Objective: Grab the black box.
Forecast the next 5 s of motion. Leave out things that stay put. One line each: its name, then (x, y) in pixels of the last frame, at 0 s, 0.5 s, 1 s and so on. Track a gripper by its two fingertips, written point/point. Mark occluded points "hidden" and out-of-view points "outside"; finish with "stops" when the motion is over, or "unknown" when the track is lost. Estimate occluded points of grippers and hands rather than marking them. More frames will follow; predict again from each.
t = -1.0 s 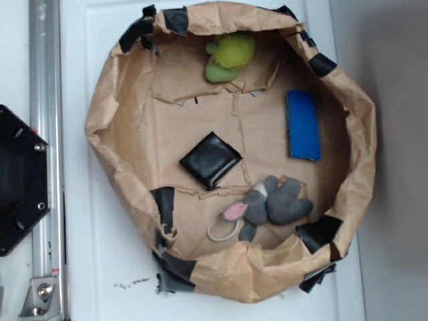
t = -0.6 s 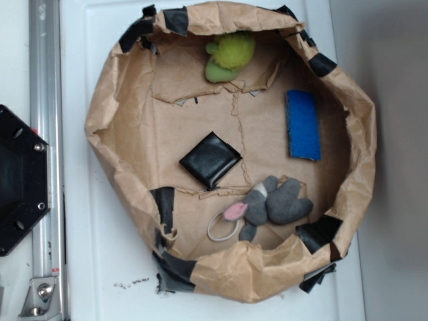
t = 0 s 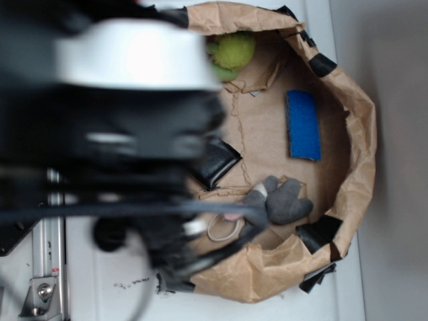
robot gripper: (177, 227)/(137, 147) (236, 207)/(198, 135) (226, 191)/(193, 124) (225, 189)/(192, 124) (221, 184)/(189, 126) (225, 186)/(194, 131) (233, 185)/(203, 133) (235, 184)/(208, 136) (222, 182)/(200, 141) (225, 173)/(202, 130) (234, 157)/(209, 110)

